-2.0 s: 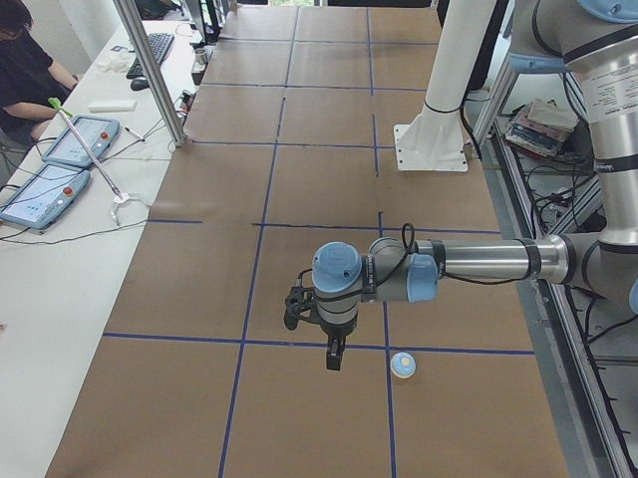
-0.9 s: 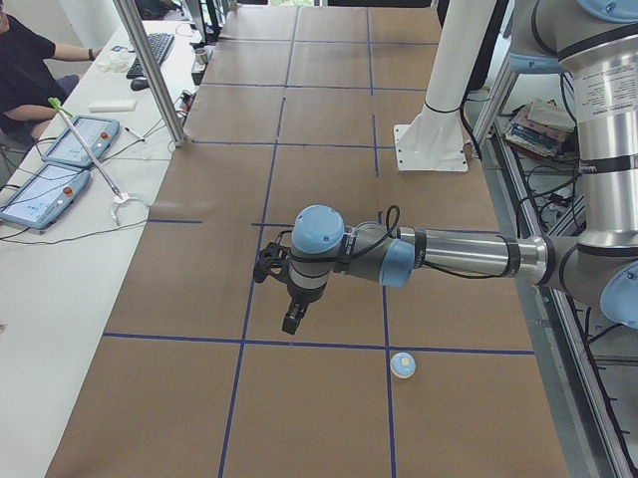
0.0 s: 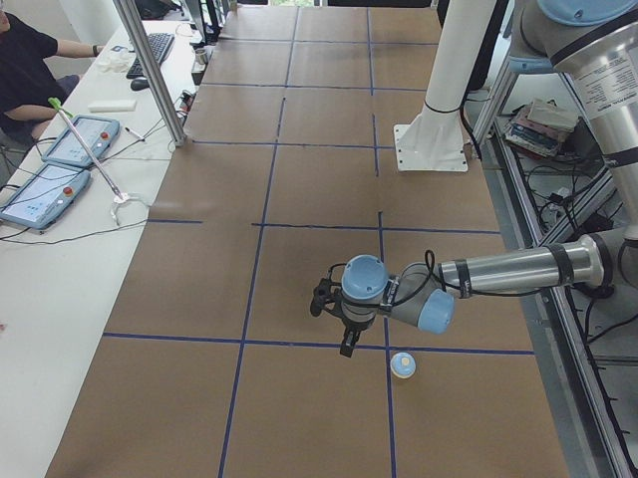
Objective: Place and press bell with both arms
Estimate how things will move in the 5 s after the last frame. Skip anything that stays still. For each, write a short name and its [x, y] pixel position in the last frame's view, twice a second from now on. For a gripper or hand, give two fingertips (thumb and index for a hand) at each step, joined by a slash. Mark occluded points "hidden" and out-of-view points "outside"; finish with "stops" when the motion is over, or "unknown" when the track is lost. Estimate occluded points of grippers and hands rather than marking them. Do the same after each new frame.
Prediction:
small blue and white bell: [403, 364] [403, 364] [403, 364] [403, 365] [404, 365] [402, 363] [375, 342] [347, 321] [322, 289] [303, 218] [289, 168]
right gripper: [345, 356]/[347, 352] [360, 365]/[363, 357] [376, 374]/[379, 363] [383, 378]/[386, 365] [390, 383]/[393, 367] [394, 384]/[397, 366] [368, 361]/[372, 345] [342, 338]/[347, 323] [318, 304]/[323, 291] [300, 230]/[303, 220] [289, 177]/[290, 169]
human hand on the left: [54, 110]/[56, 115] [54, 110]/[56, 115] [54, 110]/[56, 115] [36, 105]/[38, 110] [19, 101]/[21, 106] [3, 97]/[5, 102] [6, 99]/[8, 104] [8, 102]/[10, 107] stops
human hand on the right: [104, 51]/[110, 48] [104, 51]/[110, 48] [104, 52]/[110, 49] [70, 42]/[73, 38] [36, 31]/[35, 26] [6, 22]/[1, 16] outside outside outside outside outside

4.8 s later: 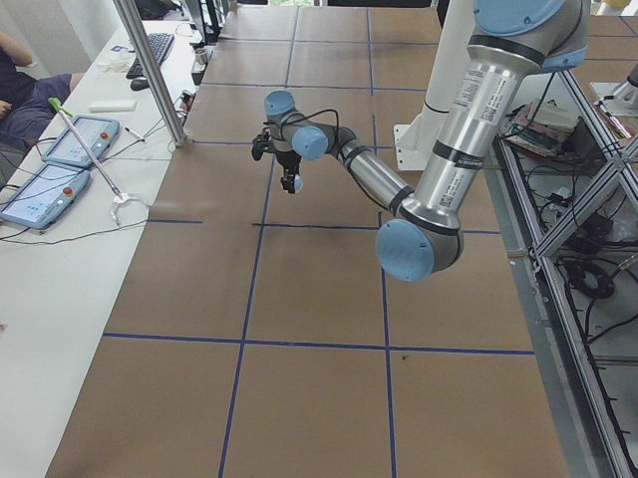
small blue and white bell: [293, 182] [285, 153] [281, 141] [282, 143] [282, 144] hidden hidden hidden [282, 144] stops
right gripper: [291, 193]/[293, 184] [287, 161]/[286, 154] [285, 146]/[283, 139] [285, 143]/[283, 137] [284, 141]/[283, 135] [281, 176]/[279, 170] [278, 213]/[276, 207] [277, 255]/[275, 248] [291, 309]/[291, 302] [299, 330]/[300, 323] [302, 333]/[303, 326]
left gripper: outside outside outside outside outside outside outside [319, 23]/[321, 23] [312, 58]/[314, 58] [301, 86]/[303, 86] [289, 109]/[291, 109]
human hand on the left: [10, 104]/[12, 109] [10, 104]/[12, 109] [10, 104]/[12, 109] [10, 104]/[12, 109] [10, 104]/[12, 109] [10, 104]/[12, 109] [10, 104]/[12, 109] [10, 104]/[12, 109] [10, 104]/[12, 109] [20, 94]/[23, 98] [35, 79]/[39, 82]

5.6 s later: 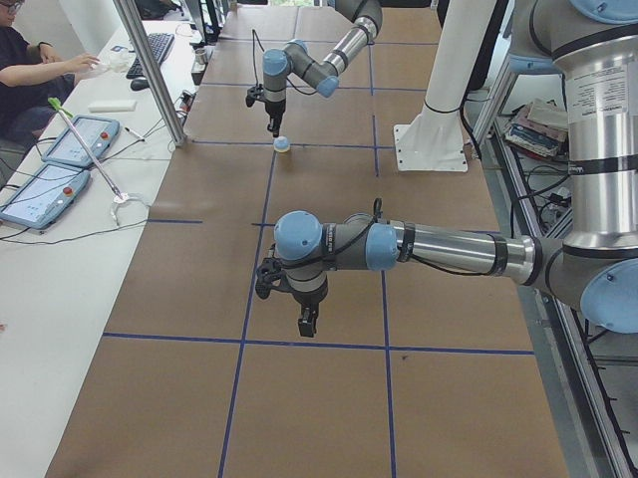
right gripper: [307, 337]/[308, 331] [307, 337]/[308, 331] [307, 337]/[308, 331] [307, 337]/[308, 331] [307, 338]/[308, 332] [308, 340]/[309, 334] [308, 342]/[309, 336] [307, 345]/[308, 339] [306, 348]/[308, 342] stops
left gripper: [274, 137]/[276, 137] [278, 139]/[280, 139] [279, 139]/[281, 139] [277, 132]/[279, 132] [282, 107]/[284, 107] [290, 77]/[291, 77] [295, 55]/[297, 55] outside outside outside outside
human hand on the left: [54, 61]/[60, 63] [60, 72]/[64, 75] [63, 76]/[66, 80] [55, 62]/[61, 64] [53, 56]/[59, 56] [52, 51]/[58, 49] [50, 46]/[57, 44] [49, 43]/[56, 46] [47, 41]/[54, 47] [46, 39]/[53, 48] outside
human hand on the right: [94, 62]/[100, 60] [106, 57]/[113, 58] [115, 55]/[123, 58] [116, 59]/[124, 63] outside outside outside outside outside [72, 57]/[84, 63] outside

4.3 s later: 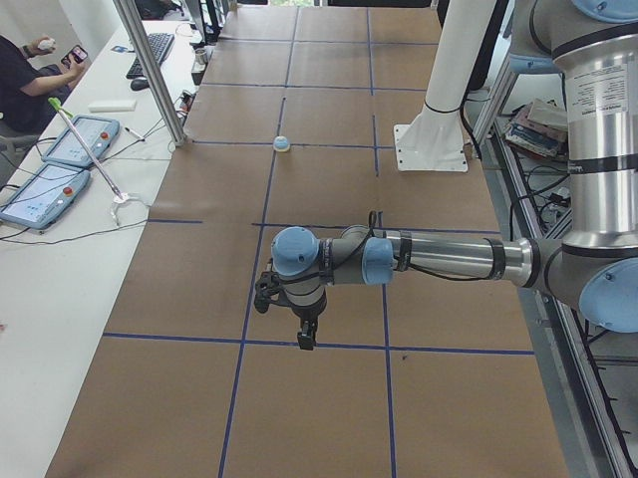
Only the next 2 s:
human hand on the right: [72, 57]/[84, 63] outside outside outside [85, 3]/[90, 7]

